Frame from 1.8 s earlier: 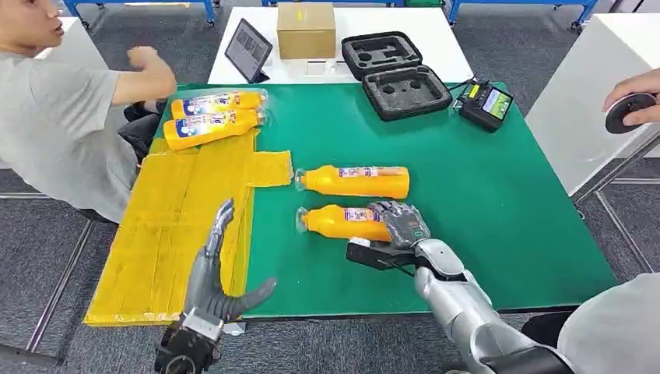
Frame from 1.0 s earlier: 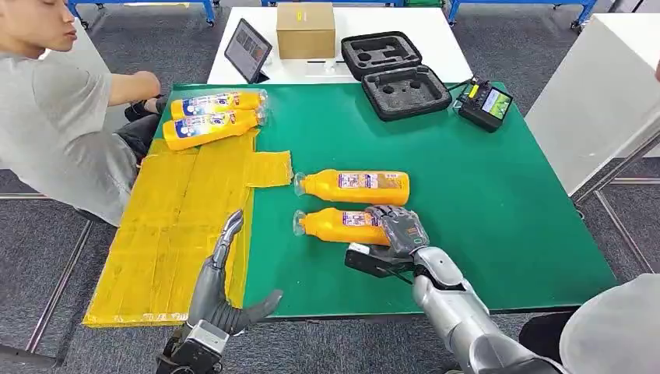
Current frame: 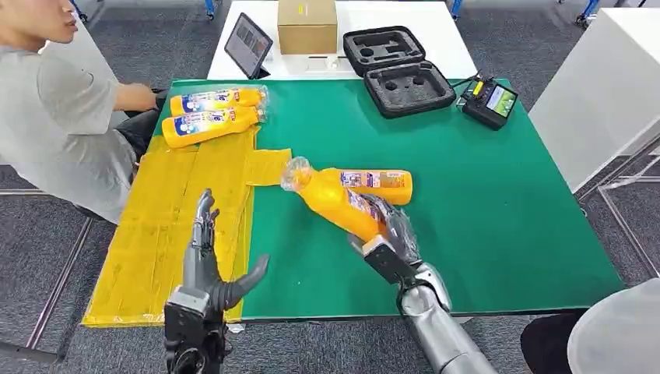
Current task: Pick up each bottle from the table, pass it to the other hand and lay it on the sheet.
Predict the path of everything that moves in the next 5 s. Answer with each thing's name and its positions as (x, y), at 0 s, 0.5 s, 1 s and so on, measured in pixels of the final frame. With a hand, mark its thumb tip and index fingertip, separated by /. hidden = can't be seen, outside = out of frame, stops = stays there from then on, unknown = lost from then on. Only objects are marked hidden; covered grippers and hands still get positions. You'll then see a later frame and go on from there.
orange detergent bottle: (338, 205) (304, 214) (284, 221) (288, 224) (292, 227) (292, 230) (293, 232) (292, 230) (288, 231) (243, 226) (196, 221)
left robot hand: (266, 256)/(209, 190) (292, 257)/(240, 205) (308, 256)/(256, 211) (308, 252)/(255, 206) (311, 248)/(262, 206) (317, 247)/(277, 211) (322, 245)/(291, 215) (322, 243)/(295, 217) (321, 243)/(292, 217) (274, 236)/(249, 202) (211, 248)/(218, 198)
right robot hand: (350, 238)/(363, 196) (326, 252)/(331, 202) (312, 265)/(311, 209) (310, 269)/(313, 216) (309, 270)/(316, 219) (306, 274)/(315, 222) (303, 278)/(315, 225) (301, 277)/(313, 223) (282, 287)/(304, 211) (285, 298)/(301, 229) (282, 306)/(297, 237)

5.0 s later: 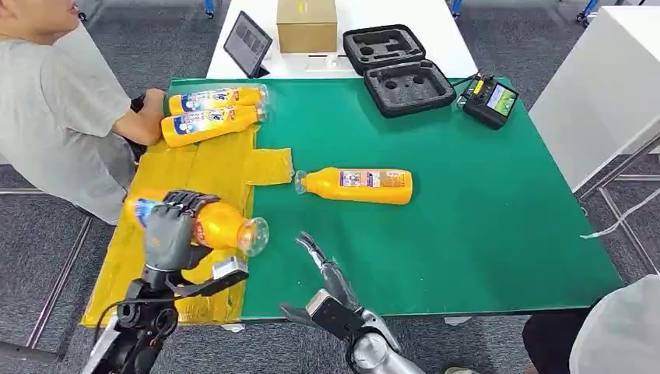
orange detergent bottle: (196, 221) (183, 238) (202, 230) (211, 221) stops
orange detergent bottle: (357, 186) (357, 186) (357, 186) (359, 186) (360, 186) (360, 186) (360, 186) (360, 186) (362, 192) (368, 220) (360, 238)
left robot hand: (211, 248)/(218, 198) (209, 259)/(216, 219) (222, 251)/(229, 212) (231, 241)/(241, 201) (235, 234)/(247, 192) (235, 232)/(246, 190) (242, 236)/(253, 191) (254, 235)/(252, 181) (261, 235)/(251, 164) (272, 265)/(252, 186) (277, 272)/(254, 192)
right robot hand: (282, 306)/(297, 237) (280, 307)/(296, 235) (274, 307)/(289, 236) (279, 306)/(294, 234) (284, 303)/(300, 232) (286, 302)/(304, 231) (289, 299)/(308, 229) (293, 301)/(312, 231) (303, 294)/(325, 226) (333, 269)/(364, 209) (336, 280)/(346, 223)
human hand on the left: (158, 99)/(165, 93) (159, 98)/(167, 92) (159, 98)/(166, 93) (162, 101)/(170, 95) (164, 102)/(172, 96) (148, 92)/(157, 88) (158, 101)/(167, 94) (213, 101)/(223, 94) (313, 181)/(330, 171) (310, 212)/(328, 207) (245, 208)/(259, 201)
human hand on the right: outside outside (648, 223)/(634, 230) (616, 228)/(593, 238) (629, 222)/(608, 232) outside outside outside outside outside outside

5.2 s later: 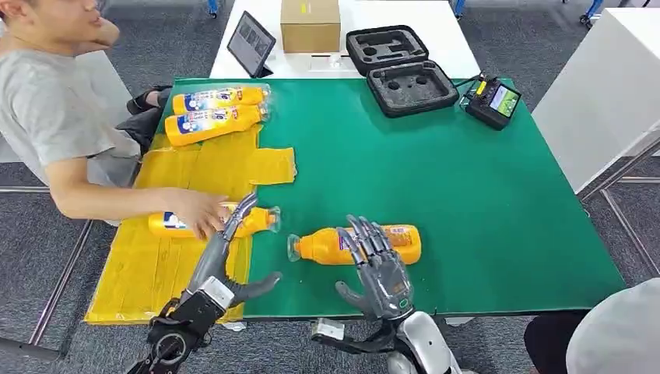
orange detergent bottle: (210, 219) (207, 160) (203, 155) stops
orange detergent bottle: (357, 245) (357, 247) (357, 246) (357, 243) (355, 238) (351, 233) (349, 228) (347, 223) (350, 206) (343, 203) (335, 206)
black round disc: hidden hidden (649, 70) (636, 85) (624, 102) (614, 106) (615, 103) hidden hidden hidden hidden
left robot hand: (279, 275)/(255, 194) (276, 286)/(252, 206) (278, 288)/(253, 207) (281, 286)/(255, 206) (282, 284)/(256, 205) (283, 281)/(256, 202) (285, 277)/(256, 196) (285, 273)/(255, 194) (271, 242)/(223, 180) (285, 238)/(235, 180) (305, 241)/(261, 184)
right robot hand: (337, 284)/(339, 228) (362, 282)/(362, 228) (369, 279)/(365, 225) (375, 265)/(371, 212) (370, 258)/(370, 205) (367, 253)/(368, 206) (366, 247)/(366, 209) (366, 246)/(368, 207) (355, 241)/(371, 199) (347, 245)/(364, 200) (339, 251)/(356, 204)
human hand on the left: (220, 207)/(231, 199) (222, 151)/(236, 158) (200, 120)/(212, 125) (145, 104)/(155, 102) outside outside outside outside outside outside outside
human hand on the right: outside outside (653, 82)/(635, 52) (633, 97)/(613, 72) (619, 112)/(598, 95) (608, 111)/(591, 102) (611, 104)/(591, 102) outside outside outside outside

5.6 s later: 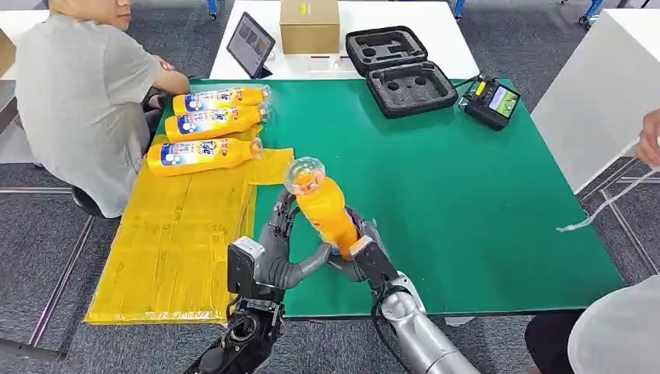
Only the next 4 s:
orange detergent bottle: (324, 209) (303, 210) (296, 213) (293, 213) (298, 216) (261, 212) (242, 216) (229, 222) (220, 227)
left robot hand: (330, 246)/(292, 189) (319, 248)/(293, 210) (315, 248)/(290, 213) (315, 247)/(287, 213) (324, 238)/(291, 213) (291, 226)/(252, 206) (266, 232)/(243, 206) (246, 242)/(244, 209) (230, 251)/(245, 211)
right robot hand: (330, 258)/(345, 208) (310, 254)/(327, 208) (303, 256)/(323, 213) (300, 257)/(320, 216) (294, 271)/(315, 221) (298, 278)/(306, 234) (295, 282)/(304, 233) (289, 285)/(303, 229) (285, 288)/(302, 225)
human hand on the right: (642, 139)/(638, 154) (655, 156)/(650, 169) (653, 168)/(648, 184) (651, 169)/(649, 187) (651, 171)/(640, 168) (654, 151)/(645, 145) (626, 161)/(612, 161) (591, 181)/(569, 187) (562, 196)/(534, 208)

